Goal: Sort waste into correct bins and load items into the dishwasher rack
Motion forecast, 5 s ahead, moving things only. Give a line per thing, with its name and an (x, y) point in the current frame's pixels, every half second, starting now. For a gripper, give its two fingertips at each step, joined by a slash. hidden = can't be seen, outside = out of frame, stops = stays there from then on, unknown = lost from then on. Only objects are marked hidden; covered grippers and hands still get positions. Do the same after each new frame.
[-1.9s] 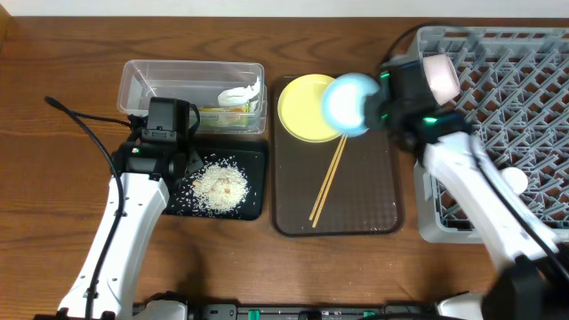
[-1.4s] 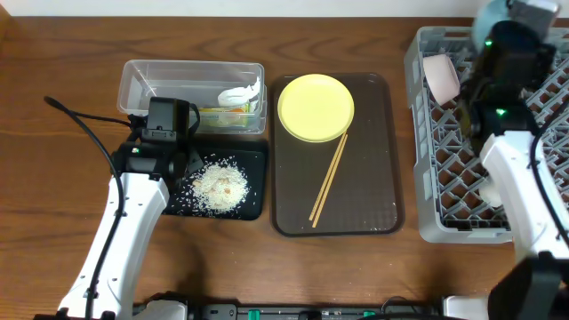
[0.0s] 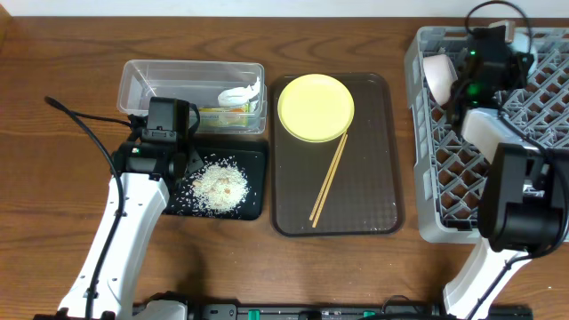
light blue bowl: (519, 55) (496, 75) stops
wooden chopstick: (330, 180) (330, 180) (330, 180) (330, 180) (330, 181) (332, 182) (334, 183) (335, 183) (336, 184) (345, 188) (358, 182)
right gripper: (510, 60)/(525, 62) (475, 74)/(496, 78) (421, 100)/(439, 104) (338, 164)/(365, 167) (329, 173)/(349, 176) (328, 176)/(341, 178) (332, 174)/(344, 176) (333, 172)/(348, 176) (333, 176)/(346, 178) (344, 179)/(351, 181) (355, 174)/(361, 175)

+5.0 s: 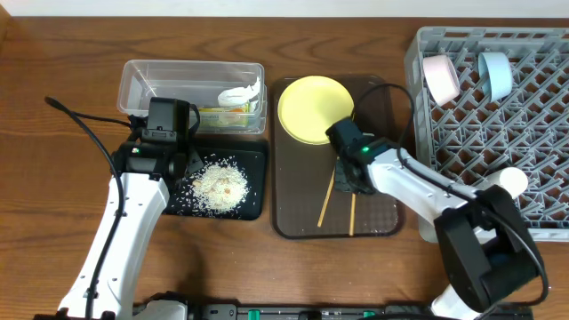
wooden chopstick: (355, 185) (402, 148) (442, 147) (440, 159) stops
wooden chopstick: (333, 178) (333, 178) (333, 178) (333, 178) (336, 178) (350, 172) (405, 146) (441, 151) (439, 158) stops
yellow plate: (316, 110) (316, 110) (316, 110) (316, 110) (316, 110) (316, 110) (316, 110) (316, 110) (316, 110) (315, 118) (329, 119)
right gripper: (352, 176)/(358, 177) (399, 147)/(405, 147) (439, 142)/(445, 142) (423, 131)/(439, 132) (377, 151)/(391, 152) (346, 167)/(355, 168) (401, 143)/(409, 144) (430, 137)/(439, 138) (390, 113)/(403, 116) (362, 116)/(372, 120) (355, 118)/(361, 123)

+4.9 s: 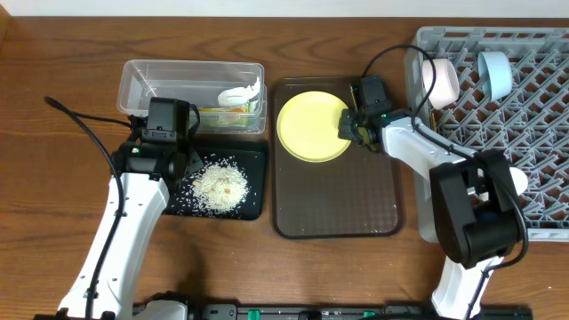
yellow plate: (315, 126) (384, 91) (490, 118) (476, 139) stops
left gripper: (194, 169)/(176, 174) (194, 169)/(176, 174) (194, 169)/(176, 174) (198, 164)/(170, 173) (204, 158)/(163, 171) (210, 182)/(160, 187) (205, 185)/(152, 189) (196, 188)/(144, 191) stops
right gripper: (342, 123)/(348, 128) (405, 98)/(413, 103) (489, 123)/(498, 126) (477, 133)/(486, 137) (468, 120)/(494, 126) (429, 142)/(477, 144) (431, 164)/(482, 165) (432, 200)/(485, 200) (429, 220)/(482, 220) (437, 212)/(491, 212) (427, 176)/(486, 172)

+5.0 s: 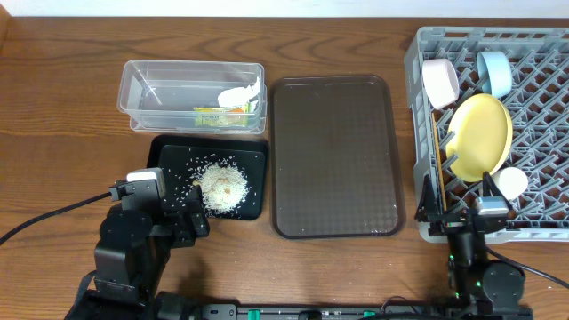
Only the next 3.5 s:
left gripper: (196, 188)/(144, 191) (196, 188)/(144, 191) (196, 188)/(144, 191) (195, 195)/(140, 197) (198, 182)/(146, 188) (198, 180)/(147, 187) (198, 177)/(149, 185) (198, 175)/(150, 183)
right gripper: (427, 176)/(486, 172) (414, 183)/(469, 179) stops

